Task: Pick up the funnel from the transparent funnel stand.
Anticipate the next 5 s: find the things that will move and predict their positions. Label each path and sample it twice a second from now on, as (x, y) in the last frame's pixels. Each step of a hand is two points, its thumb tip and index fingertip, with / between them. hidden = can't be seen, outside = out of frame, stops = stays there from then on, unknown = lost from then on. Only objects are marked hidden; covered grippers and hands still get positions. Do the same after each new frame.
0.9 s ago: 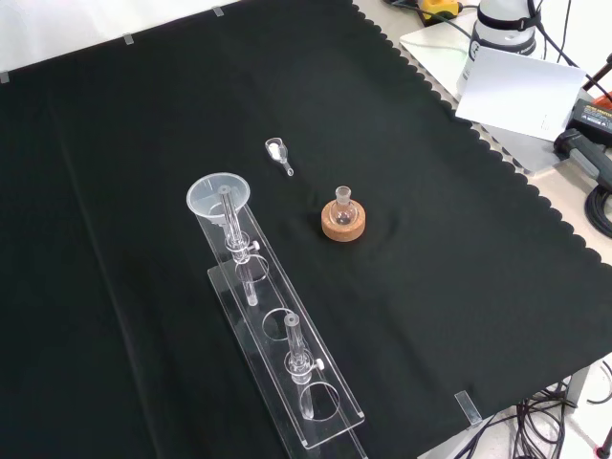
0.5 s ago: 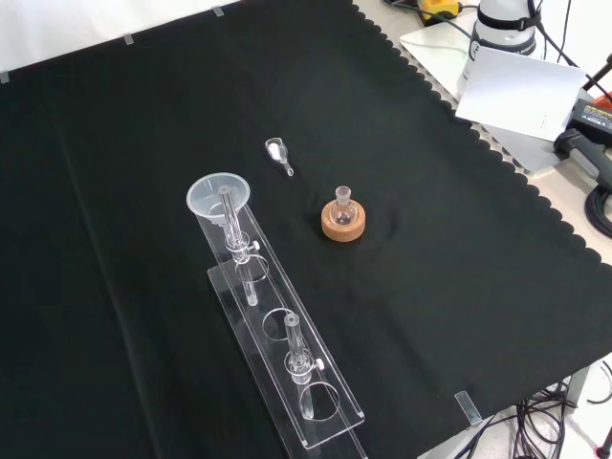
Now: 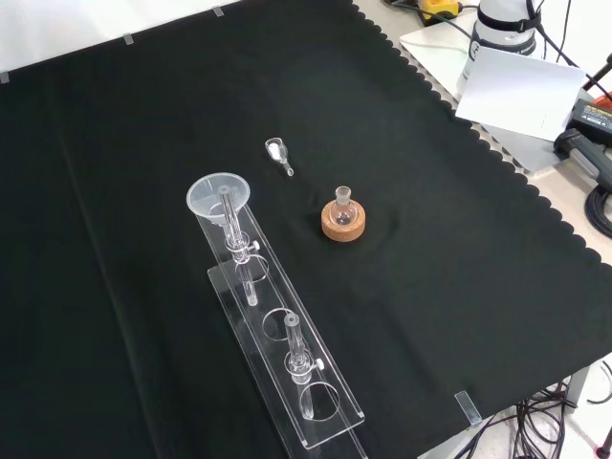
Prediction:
white five-fingered robot hand: outside outside (321, 55)/(210, 15) (292, 83)/(178, 53) (279, 109)/(165, 88) (268, 133)/(154, 122) (267, 155)/(152, 150) (281, 175)/(169, 178) (279, 189)/(171, 195) (279, 202)/(174, 211) (281, 207)/(177, 219)

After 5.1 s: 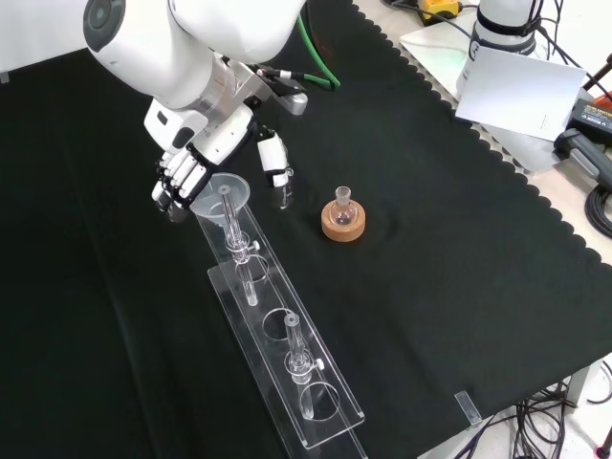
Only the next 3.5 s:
translucent plastic funnel: (219, 205) (219, 205) (221, 204) (233, 198) (237, 183) (233, 158) (235, 142) (244, 129)
glass tube with white stopcock: (238, 246) (238, 246) (240, 245) (251, 243) stops
white five-fingered robot hand: (281, 208)/(178, 220) (276, 209)/(173, 221) (273, 207)/(175, 214) (273, 208)/(189, 210) (277, 198)/(199, 188) (273, 179)/(195, 164) (276, 164)/(196, 147) (285, 151)/(204, 132)

